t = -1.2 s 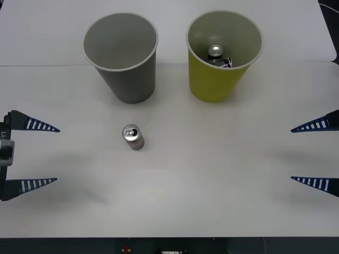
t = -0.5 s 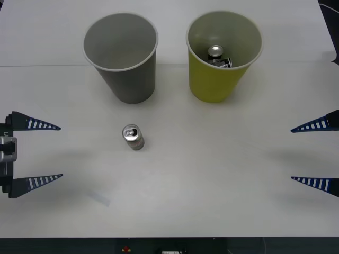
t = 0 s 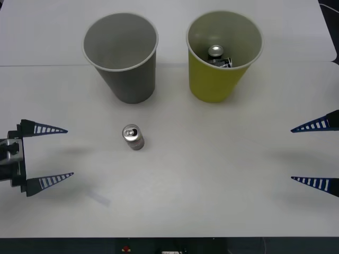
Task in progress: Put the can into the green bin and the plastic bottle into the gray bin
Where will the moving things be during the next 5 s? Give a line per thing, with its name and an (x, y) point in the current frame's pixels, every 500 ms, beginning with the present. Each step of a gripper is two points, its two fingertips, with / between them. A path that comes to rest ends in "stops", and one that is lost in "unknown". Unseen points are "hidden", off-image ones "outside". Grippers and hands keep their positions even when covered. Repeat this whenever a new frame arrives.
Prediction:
dark soda can with silver top: (133, 137) (133, 137) (133, 137) (134, 137) (134, 137) (135, 138) (136, 138) (140, 138) (148, 135) (156, 128) (165, 102)
robot's left gripper: (71, 173)/(66, 135) (78, 170)/(69, 136) (103, 161)/(89, 131) (125, 156)/(110, 129) (141, 151)/(126, 125) (147, 146)/(133, 124) (144, 137)/(143, 134) (147, 138)/(146, 136) (157, 134)/(156, 132) (164, 127)/(162, 125) (171, 109)/(169, 108)

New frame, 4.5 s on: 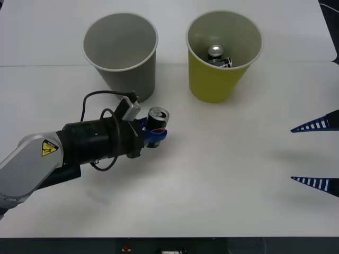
dark soda can with silver top: (156, 127) (166, 101) (175, 74) (185, 48) (209, 27) (225, 24) (227, 27) (215, 40) (203, 52) stops
robot's left gripper: (164, 126)/(163, 125) (171, 108)/(169, 107) (173, 84)/(171, 82) (190, 49)/(188, 48) (212, 28)/(210, 27) (228, 23)/(226, 22) (236, 32)/(221, 16) (232, 45)/(209, 14) (197, 81)/(180, 41) (155, 115)/(144, 72) (121, 136)/(115, 92)

